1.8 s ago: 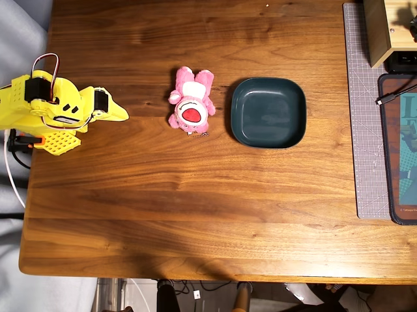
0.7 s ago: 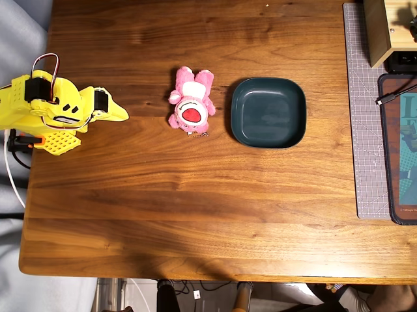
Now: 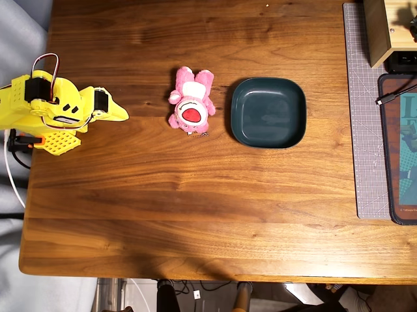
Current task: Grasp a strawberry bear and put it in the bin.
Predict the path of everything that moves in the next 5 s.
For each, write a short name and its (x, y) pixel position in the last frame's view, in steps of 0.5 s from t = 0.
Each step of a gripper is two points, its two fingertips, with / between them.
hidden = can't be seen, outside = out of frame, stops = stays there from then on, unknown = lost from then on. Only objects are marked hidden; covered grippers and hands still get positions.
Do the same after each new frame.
pink strawberry plush bear: (192, 100) (192, 100) (192, 100) (192, 100) (192, 100) (192, 100) (192, 100) (192, 100) (191, 100) (190, 101) (193, 77)
yellow robot gripper: (128, 118)/(126, 119) (129, 117)/(126, 119) (132, 117)/(126, 119) (156, 115)/(146, 118) (185, 112)/(171, 115) (206, 106)/(173, 109) (214, 103)/(170, 106) (208, 100)/(166, 102) (207, 93)/(173, 96) (202, 94)/(180, 96) (203, 72)/(188, 75)

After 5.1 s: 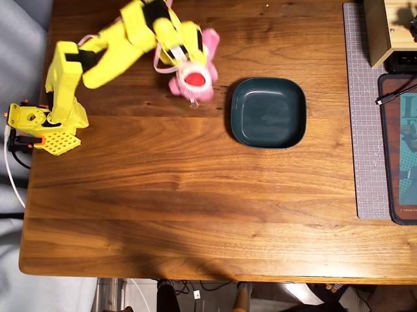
pink strawberry plush bear: (195, 65) (225, 88) (253, 85) (264, 124) (265, 97) (268, 78) (272, 79) (280, 99) (287, 115) stops
yellow robot gripper: (205, 61)/(190, 65) (234, 89)/(222, 88) (261, 84)/(248, 86) (271, 126)/(259, 124) (272, 97)/(260, 98) (275, 76)/(262, 79) (274, 75)/(257, 80) (249, 89)/(239, 93) (213, 95)/(210, 98) (149, 91)/(146, 93) (131, 107)/(129, 109)

